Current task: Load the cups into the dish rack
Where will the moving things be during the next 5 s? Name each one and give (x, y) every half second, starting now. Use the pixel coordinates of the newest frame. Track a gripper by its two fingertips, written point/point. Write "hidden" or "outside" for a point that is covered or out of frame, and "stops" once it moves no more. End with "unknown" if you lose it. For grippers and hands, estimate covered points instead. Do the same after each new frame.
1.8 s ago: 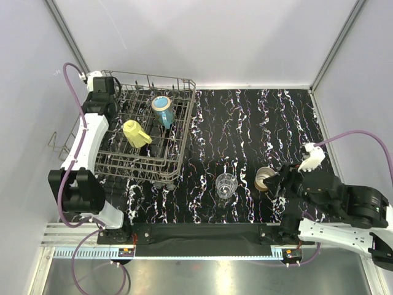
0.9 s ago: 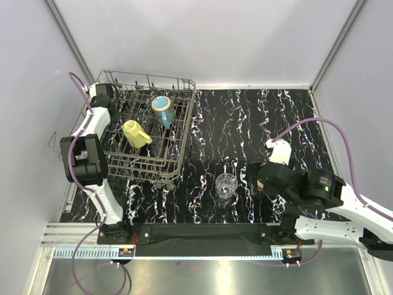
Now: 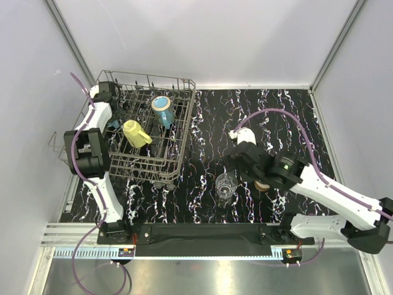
clear glass tumbler: (226, 186) (226, 186) (226, 186) (226, 186) (221, 186) (224, 176) (234, 146) (242, 155) (245, 162) (245, 165) (246, 165)
robot's left gripper: (107, 125)/(116, 118) (103, 120)/(116, 109) (141, 127)/(155, 116) (160, 122)/(176, 113) (171, 133)/(187, 124) (182, 138)/(196, 125) (210, 147)/(219, 132) (233, 160)/(241, 141) (238, 167)/(246, 146) (240, 168)/(248, 150) (243, 167)/(249, 152)
robot's right gripper: (232, 175)/(254, 166) (227, 174)/(248, 167) (225, 173)/(245, 170) (228, 186)/(243, 185) (230, 184)/(233, 184) (235, 174)/(235, 174) (249, 144)/(249, 144) (259, 150)/(259, 150) (261, 156)/(261, 156) (261, 159)/(261, 159) (263, 160)/(264, 160)

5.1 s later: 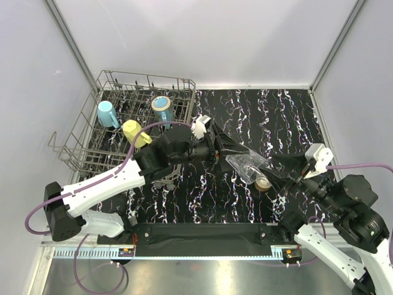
clear glass tumbler: (247, 165) (210, 135) (163, 125) (161, 134) (160, 143) (160, 145) (159, 143) (158, 140) (159, 143) stops
robot's left gripper: (241, 165)/(248, 150) (193, 121)/(208, 113) (147, 117)/(166, 112) (149, 128)/(166, 124) (151, 138)/(167, 133) (151, 144)/(166, 139) (146, 138)/(162, 132) (144, 132)/(160, 126) (149, 142)/(164, 137) (152, 145)/(168, 139) (152, 148)/(171, 140)
robot's right gripper: (260, 166)/(271, 153) (269, 164)/(287, 156) (264, 167)/(283, 168) (268, 164)/(287, 166) (263, 167)/(281, 171) (263, 167)/(282, 171) (262, 166)/(281, 170) (261, 165)/(280, 169) (261, 165)/(281, 169) (254, 171)/(274, 174) (253, 177)/(272, 181)

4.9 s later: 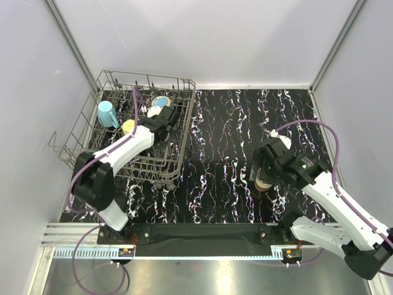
cream cup with brown band: (265, 179) (265, 179) (266, 179) (267, 181) (258, 171) (241, 150) (216, 128) (210, 123) stops
robot's left gripper: (153, 149)/(172, 142) (141, 135)/(161, 125) (137, 130)/(156, 120) (136, 126)/(154, 116) (144, 124)/(161, 113) (151, 121)/(167, 110) (162, 115)/(177, 108) (184, 113)/(193, 112) (195, 119)/(202, 119) (200, 122)/(207, 122) (205, 124)/(210, 124)
robot's right gripper: (252, 177)/(272, 181) (256, 171)/(272, 176) (253, 179)/(264, 182) (258, 179)/(261, 180) (258, 173)/(258, 174) (241, 146)/(241, 146) (219, 127)/(219, 127) (219, 121)/(219, 121) stops

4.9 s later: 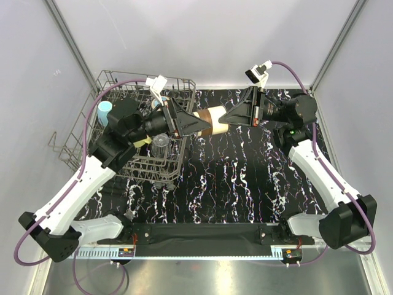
cream cup with brown band: (211, 122) (205, 119) (150, 116) (109, 123) (91, 126) (92, 131) (91, 130) (92, 131) (93, 135) (95, 138) (96, 140)
robot's left gripper: (205, 124)/(210, 124) (201, 123)/(209, 122) (139, 121)/(152, 112) (100, 128)/(112, 115) (84, 131)/(94, 117) (86, 136)/(96, 123) (85, 134)/(95, 123) (86, 136)/(97, 126) (86, 139)/(97, 128) (88, 141)/(100, 125) (110, 112)/(126, 96)
robot's right gripper: (219, 120)/(219, 120) (218, 120)/(214, 121) (215, 118)/(221, 123) (218, 125)/(229, 129) (224, 126)/(240, 127) (224, 133)/(242, 130) (226, 132)/(245, 128) (227, 132)/(246, 128) (227, 132)/(247, 127) (228, 132)/(248, 129) (231, 135)/(251, 134)

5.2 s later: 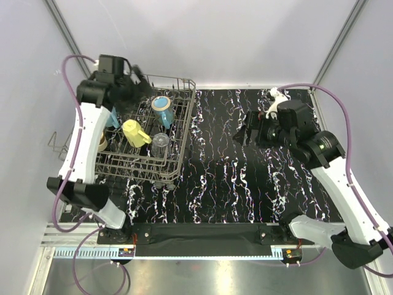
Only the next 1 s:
robot's left gripper: (135, 107)/(154, 94) (175, 138)/(190, 134) (168, 166)/(175, 162)
robot's right gripper: (235, 138)/(255, 139) (248, 163)/(266, 170) (256, 184)/(268, 198)

